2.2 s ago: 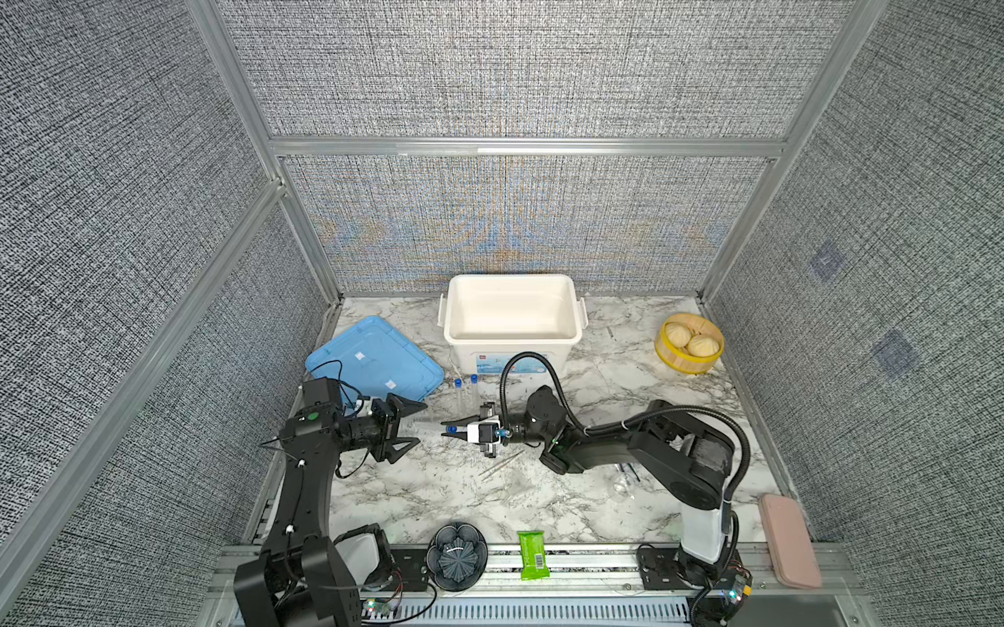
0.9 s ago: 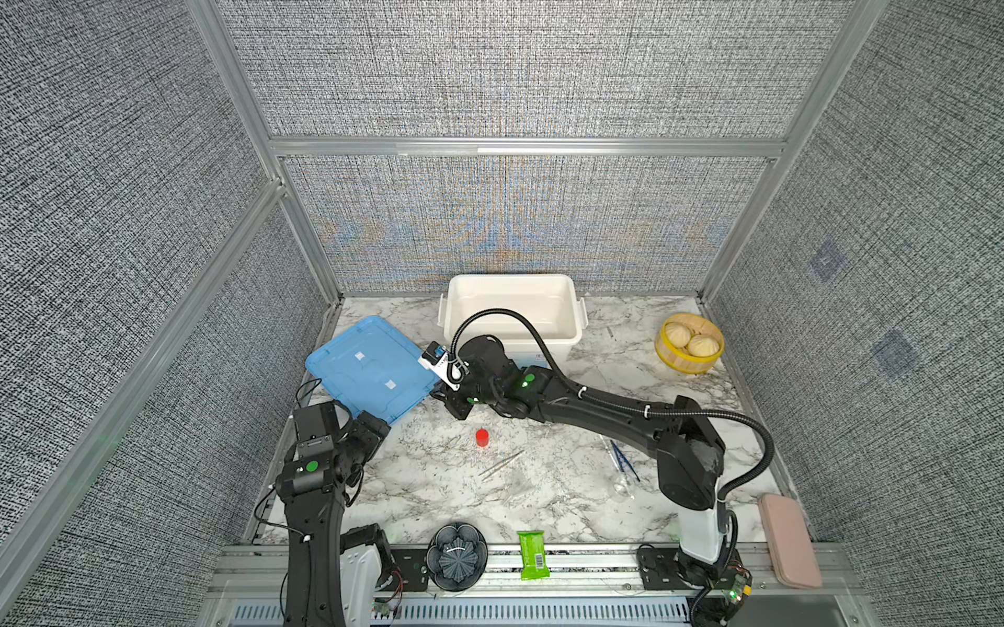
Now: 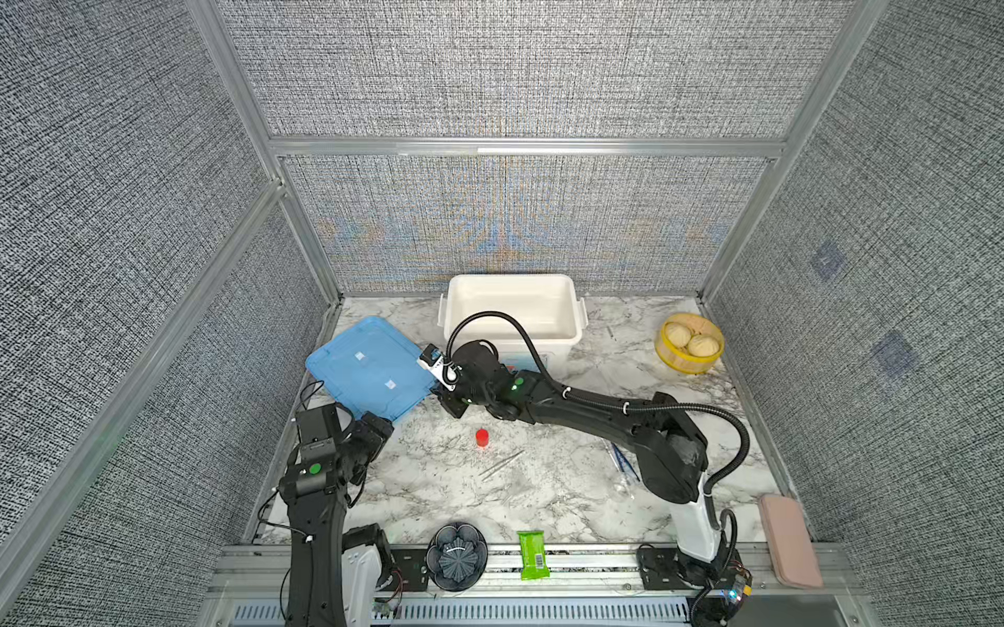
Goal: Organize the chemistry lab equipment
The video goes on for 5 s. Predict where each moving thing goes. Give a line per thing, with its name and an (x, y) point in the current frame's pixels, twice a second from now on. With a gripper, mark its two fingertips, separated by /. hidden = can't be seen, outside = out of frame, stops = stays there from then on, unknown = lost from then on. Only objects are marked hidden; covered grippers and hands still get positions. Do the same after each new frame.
robot's left gripper: (369, 456)/(389, 423) (371, 456)/(391, 423) (372, 456)/(391, 423) (386, 446)/(401, 417) (397, 432)/(408, 413) (409, 416)/(417, 403) (414, 411)/(421, 400) (418, 412)/(425, 401) stops
robot's right gripper: (433, 388)/(435, 385) (434, 394)/(441, 385) (430, 384)/(439, 372) (478, 373)/(498, 357) (499, 400)/(510, 396) (488, 399)/(495, 398) (482, 399)/(488, 399) (479, 404)/(483, 404) (476, 408)/(479, 408) (478, 406)/(484, 405) (478, 396)/(486, 395)

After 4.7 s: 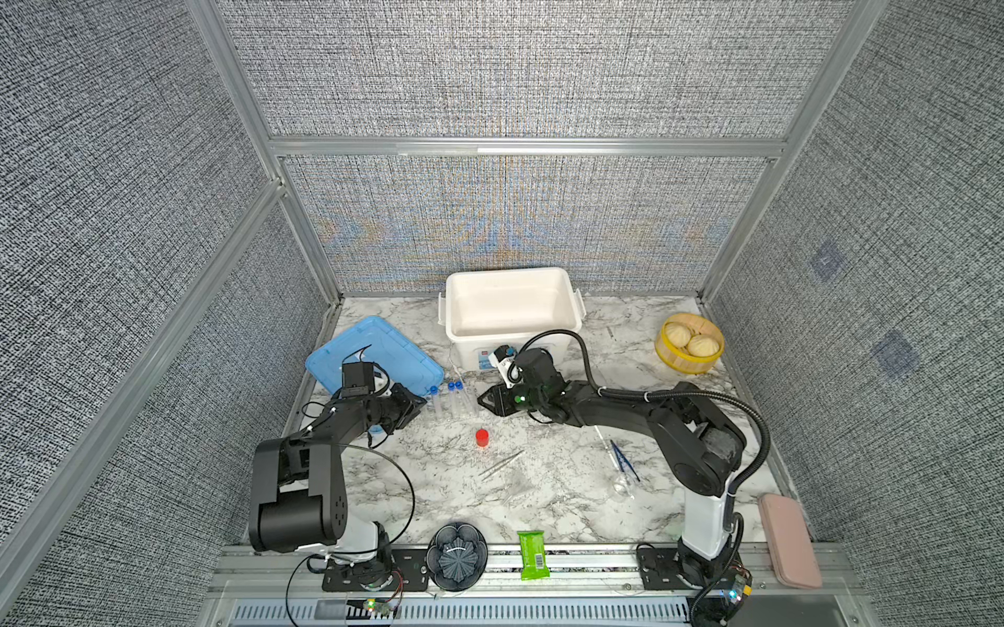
blue-capped test tube: (436, 400) (438, 398) (443, 399) (452, 402) (458, 403) (458, 403) (458, 403) (459, 404) (455, 408) (455, 414) (457, 422)
blue-capped test tube: (453, 395) (457, 395) (462, 394) (469, 399) (477, 401) (477, 401) (477, 401) (478, 401) (474, 407) (474, 414) (476, 422)
blue-capped test tube: (464, 395) (467, 395) (472, 396) (480, 400) (488, 403) (488, 403) (488, 403) (489, 403) (485, 410) (485, 417) (488, 425)
robot's left gripper: (420, 410)/(425, 402) (424, 407)/(428, 402) (431, 407)/(435, 403) (439, 410)/(443, 406) (445, 412)/(448, 409) (443, 409)/(446, 405) (443, 408)/(449, 403) (445, 406)/(450, 402) (446, 407)/(450, 403) (446, 412)/(450, 408) (445, 421)/(449, 417)
robot's right gripper: (479, 400)/(487, 397) (476, 398)/(483, 397) (480, 398)/(483, 398) (491, 409)/(494, 409) (498, 416)/(501, 416) (504, 406)/(510, 406) (489, 397)/(498, 397) (494, 402)/(497, 402) (493, 416)/(496, 416) (494, 424)/(496, 424) (496, 430)/(498, 430)

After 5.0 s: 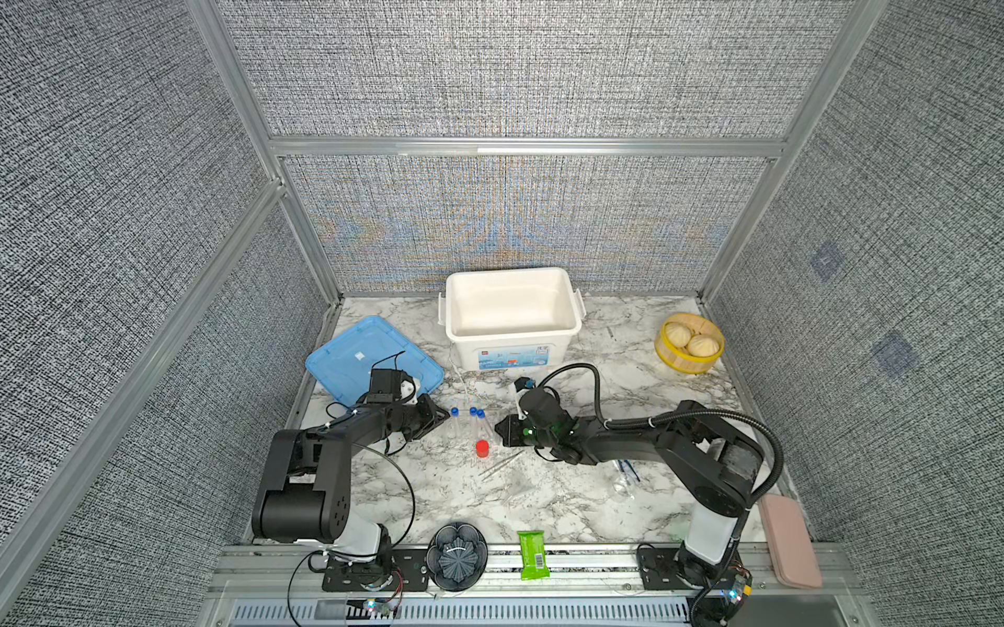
robot's left gripper: (445, 420)/(449, 417) (441, 424)/(445, 420) (435, 418)/(440, 413) (426, 411)/(432, 405) stops
robot's right gripper: (495, 430)/(498, 430) (505, 428)/(513, 427) (503, 411)/(514, 398) (489, 440)/(491, 410) (478, 423)/(480, 403) (482, 410)/(483, 403) (482, 416)/(485, 401) (478, 410)/(479, 404) (485, 409)/(485, 405) stops

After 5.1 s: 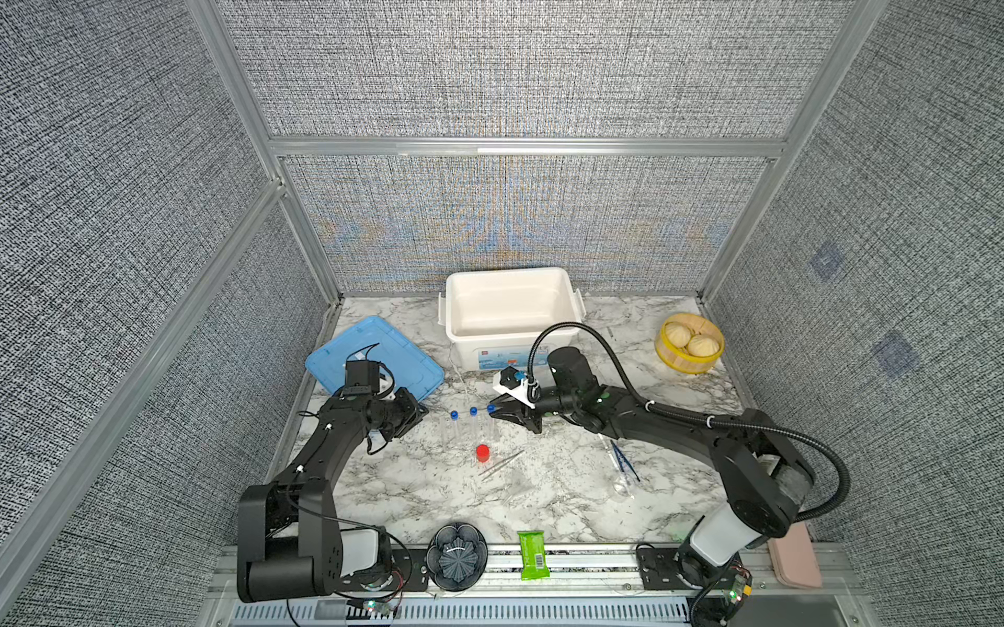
robot's left gripper: (422, 417)/(427, 411) (422, 415)/(427, 409) (422, 413)/(428, 407) (423, 415)/(429, 409) (425, 419)/(430, 412) (425, 420)/(431, 413) (425, 419)/(431, 412) (425, 417)/(430, 411) (420, 406)/(426, 399) (405, 388)/(417, 376) (399, 382)/(412, 372)
robot's right gripper: (490, 415)/(491, 406) (493, 420)/(494, 406) (483, 402)/(486, 384) (473, 420)/(473, 406) (474, 419)/(474, 411) (470, 418)/(469, 411) (467, 416)/(467, 409) (472, 417)/(471, 406) (490, 399)/(501, 367) (554, 334)/(592, 325) (568, 312)/(592, 314)

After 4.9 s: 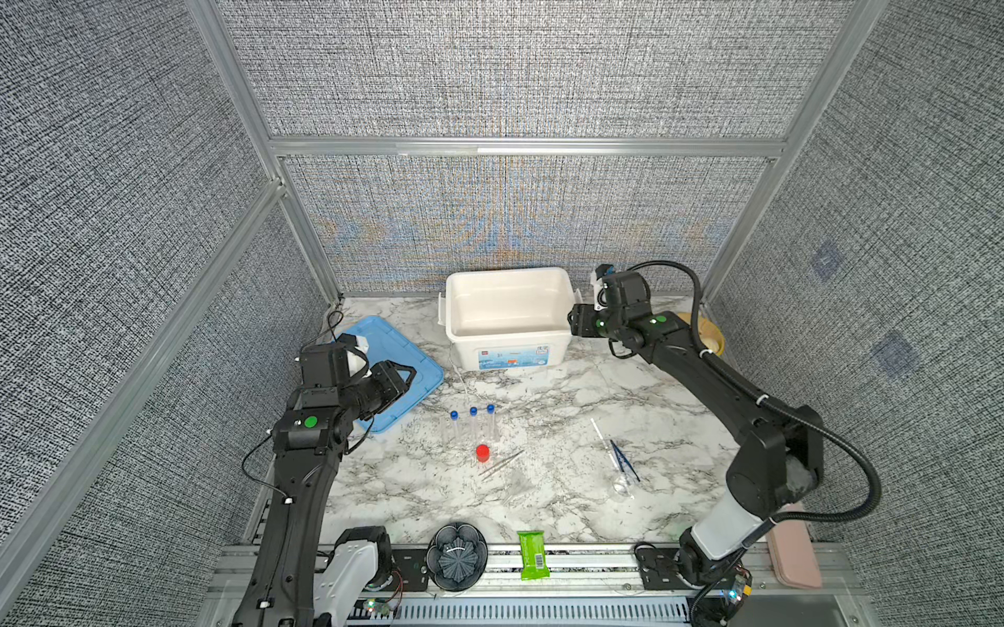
white plastic bin: (511, 315) (511, 315) (515, 318) (515, 318) (515, 318) (520, 324) (521, 335) (525, 346) stops
robot's left gripper: (401, 381)/(414, 370) (386, 396)/(402, 384) (379, 408)/(397, 395) (376, 406)/(393, 393) (365, 423)/(384, 410) (373, 422)/(391, 409) (378, 422)/(395, 408) (384, 422)/(399, 407) (382, 424)/(396, 411) (379, 434)/(399, 417) (381, 442)/(405, 421)
robot's right gripper: (569, 316)/(595, 317) (574, 319)/(590, 322) (586, 328)/(595, 331) (575, 322)/(594, 325) (579, 318)/(588, 319) (587, 337)/(592, 338) (592, 354)/(595, 354) (596, 354)/(598, 354) (589, 351)/(609, 352) (602, 391)/(622, 391) (603, 434)/(616, 433)

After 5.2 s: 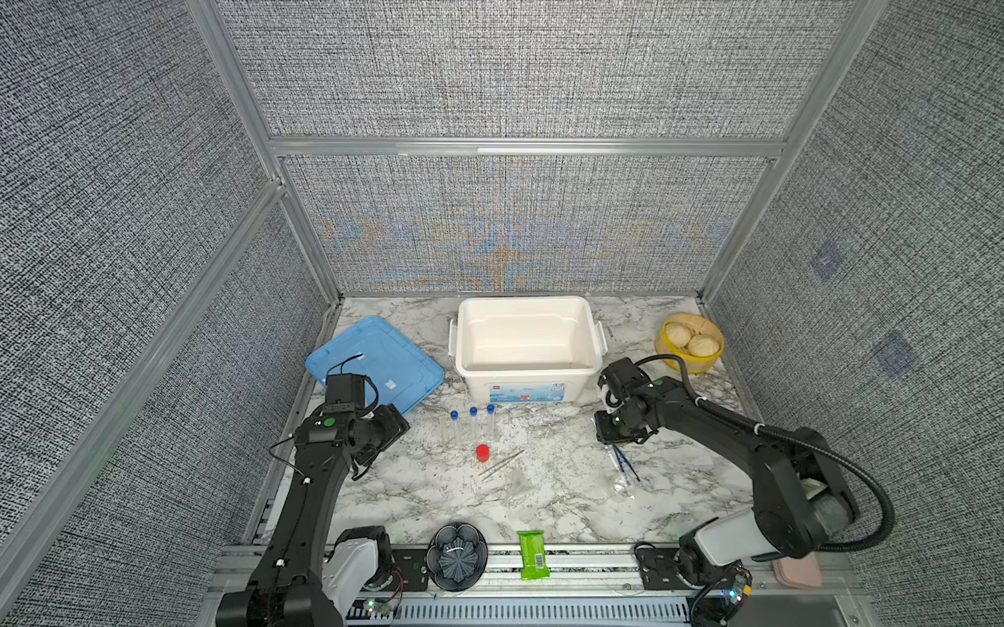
robot's left gripper: (383, 445)/(406, 424) (385, 443)/(408, 422) (388, 444)/(410, 422) (393, 444)/(413, 421) (393, 440)/(414, 418) (391, 435)/(412, 414) (389, 436)/(411, 416) (385, 436)/(408, 416) (384, 436)/(407, 415) (382, 417)/(406, 398) (438, 381)/(457, 374)
robot's right gripper: (598, 438)/(609, 437) (596, 439)/(605, 438) (597, 441)/(603, 441) (598, 439)/(601, 439) (604, 427)/(607, 427) (609, 418)/(615, 418) (610, 419)/(614, 420) (614, 410)/(615, 410) stops

